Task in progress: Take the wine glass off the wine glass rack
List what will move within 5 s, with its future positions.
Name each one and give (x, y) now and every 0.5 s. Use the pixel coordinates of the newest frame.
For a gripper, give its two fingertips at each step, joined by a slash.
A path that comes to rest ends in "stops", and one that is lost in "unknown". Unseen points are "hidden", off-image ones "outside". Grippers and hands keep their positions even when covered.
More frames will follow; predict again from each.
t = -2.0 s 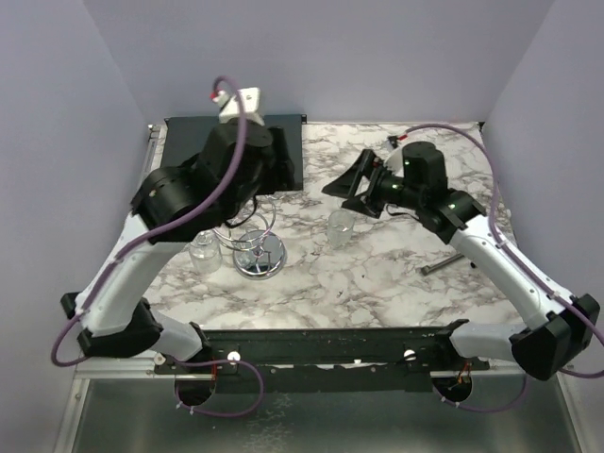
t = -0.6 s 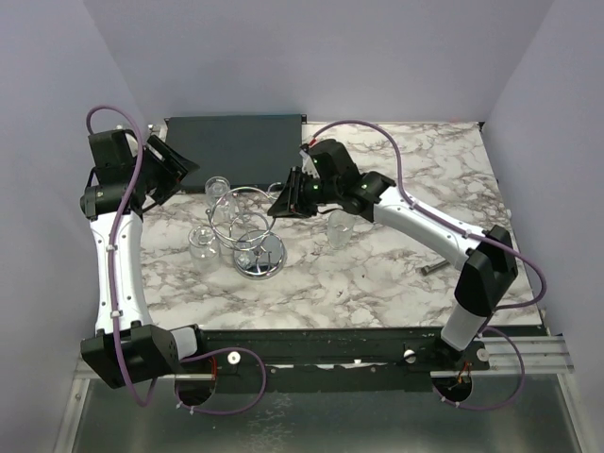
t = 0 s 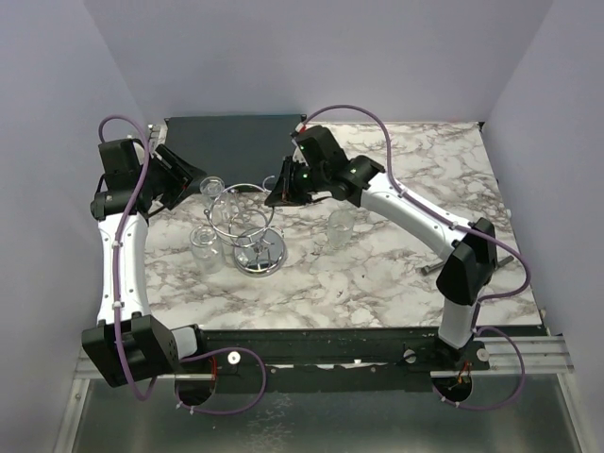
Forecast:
clear wine glass: (207, 250) (215, 244) (220, 245) (221, 245) (221, 245) (220, 242) stops
robot's left gripper: (192, 189)/(205, 173) (193, 188)/(204, 172) (195, 185)/(203, 172) (202, 185)/(207, 175) (204, 183)/(207, 178) (205, 179)/(206, 176) (202, 179)/(203, 176) (200, 177)/(202, 174) (198, 174)/(202, 169) (203, 177)/(205, 173) (203, 179)/(207, 173)
robot's right gripper: (269, 202)/(269, 202) (270, 190)/(270, 190) stops

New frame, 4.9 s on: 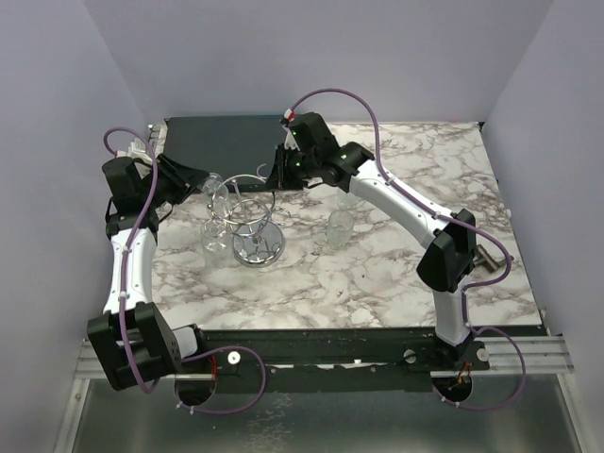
clear wine glass: (216, 242) (216, 242) (217, 242) (216, 242) (216, 242) (217, 242) (217, 243) (217, 243) (221, 242) (227, 240) (235, 235)
robot's left gripper: (203, 178)/(207, 172) (203, 182)/(208, 177) (202, 181)/(205, 178) (197, 182)/(202, 176) (198, 182)/(202, 177) (201, 181)/(203, 179) (199, 180)/(200, 178) (197, 180)/(199, 178) (187, 180)/(195, 171) (187, 181)/(196, 170) (189, 186)/(198, 174)
robot's right gripper: (268, 188)/(268, 188) (268, 188)/(268, 188) (268, 188)/(268, 188) (268, 188)/(268, 188) (267, 189)/(267, 189) (267, 189)/(267, 189) (267, 189)/(267, 189) (266, 189)/(266, 189) (265, 184)/(265, 184) (264, 179)/(264, 179) (259, 168)/(259, 168)

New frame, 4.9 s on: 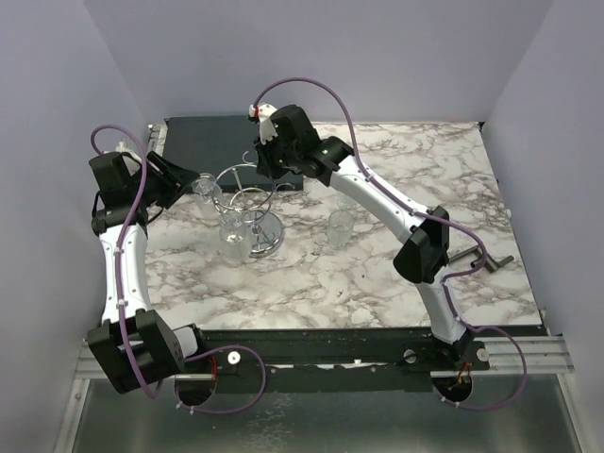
clear wine glass: (209, 194) (207, 193) (206, 193) (200, 193) (194, 194) (189, 194) (181, 193) (173, 192) (168, 185) (164, 175) (160, 150)
robot's left gripper: (188, 185)/(197, 173) (190, 185)/(199, 174) (194, 182)/(200, 174) (194, 180)/(196, 177) (190, 179)/(191, 177) (186, 179)/(187, 177) (181, 176)/(182, 175) (172, 176)/(173, 174) (168, 169)/(169, 167) (163, 157)/(164, 155) (158, 132)/(159, 130)
robot's right gripper: (260, 169)/(260, 169) (256, 163)/(256, 163) (256, 163)/(256, 163) (256, 163)/(256, 163) (256, 163)/(256, 163) (255, 163)/(255, 163) (255, 163)/(255, 163) (254, 169)/(258, 166) (250, 176)/(265, 167) (247, 170)/(271, 157) (266, 147)/(294, 138)

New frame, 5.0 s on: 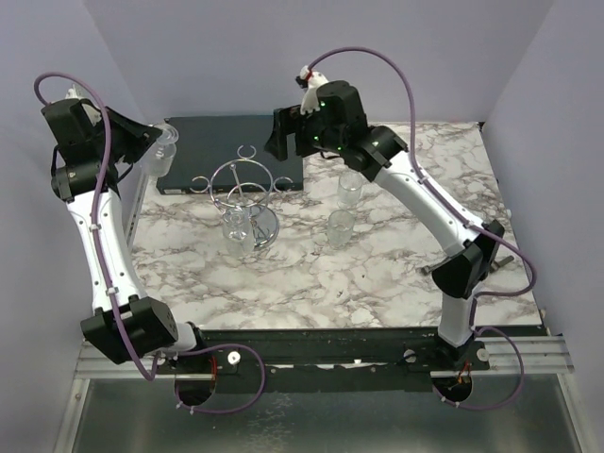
clear wine glass: (160, 150) (198, 98) (285, 77) (319, 79) (352, 81) (366, 80) (370, 86) (375, 88) (383, 88) (390, 89) (406, 92)
robot's left gripper: (158, 131)/(159, 129) (197, 79)/(199, 78) (282, 55)/(283, 53) (327, 53)/(327, 51) (336, 59)/(336, 57) (348, 57)/(348, 55) (349, 66)/(349, 64) (350, 70)/(349, 67) (349, 74)/(347, 71) (361, 98)/(348, 68) (363, 119)/(355, 87)
robot's right gripper: (267, 146)/(295, 137) (338, 115)/(360, 119) (385, 120)/(396, 130) (407, 122)/(411, 127) (398, 117)/(396, 122) (386, 114)/(381, 119) (386, 108)/(377, 110) (386, 99)/(380, 99) (388, 96)/(388, 96) (394, 93)/(394, 93) (414, 79)/(414, 79)

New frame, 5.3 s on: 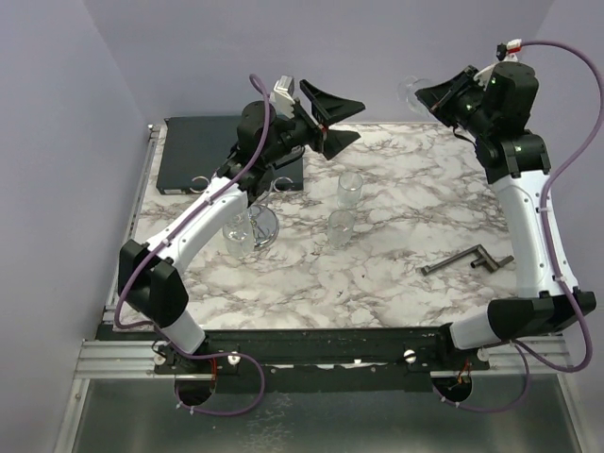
clear wine glass: (418, 95) (410, 157) (398, 182) (387, 189) (385, 188) (383, 187) (383, 187) hidden hidden hidden hidden
robot's left gripper: (357, 133)/(362, 105) (335, 158)/(356, 145) (305, 163)/(332, 157) (297, 166)/(325, 161) (294, 165)/(323, 159) (291, 165)/(320, 159) (290, 164)/(319, 159) (251, 176)/(284, 164) (206, 226)/(235, 206) (225, 255)/(237, 234) (235, 242)/(238, 226)
robot's right gripper: (420, 94)/(420, 94) (404, 157)/(404, 157) (388, 177)/(388, 177) (380, 186)/(380, 186) (376, 175)/(380, 176) (375, 175)/(381, 177) (378, 169)/(385, 171) (371, 156)/(387, 162) (315, 194)/(331, 200) (312, 189)/(326, 198) (314, 185)/(328, 194)

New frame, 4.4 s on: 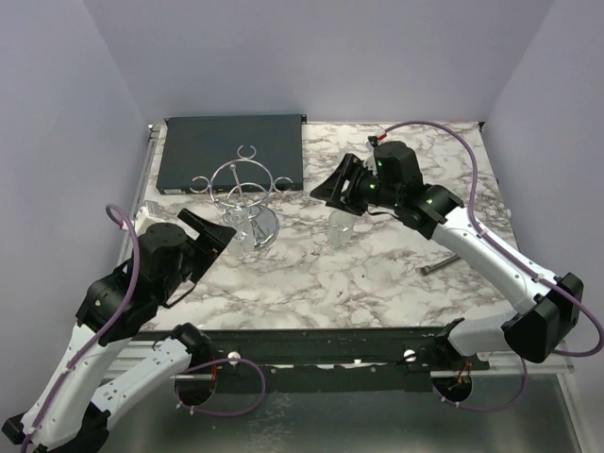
clear wine glass: (239, 231) (239, 231) (239, 231) (239, 231) (238, 232) (236, 234) (234, 238) (238, 240) (253, 238) (292, 207) (322, 165)
robot's left gripper: (216, 253)/(234, 230) (234, 243)/(239, 225) (235, 234)/(237, 221) (233, 229)/(234, 219) (234, 225)/(234, 221) (234, 222)/(234, 222) (232, 226)/(232, 226) (235, 230)/(235, 230) (251, 232)/(251, 231) (296, 188)/(296, 188) (339, 122)/(339, 122)
robot's right gripper: (312, 193)/(326, 201) (314, 185)/(328, 195) (316, 183)/(330, 192) (317, 181)/(331, 191) (318, 180)/(332, 190) (318, 181)/(332, 190) (318, 181)/(332, 191) (318, 181)/(333, 191) (333, 180)/(350, 192) (377, 158)/(393, 174) (379, 153)/(387, 165)

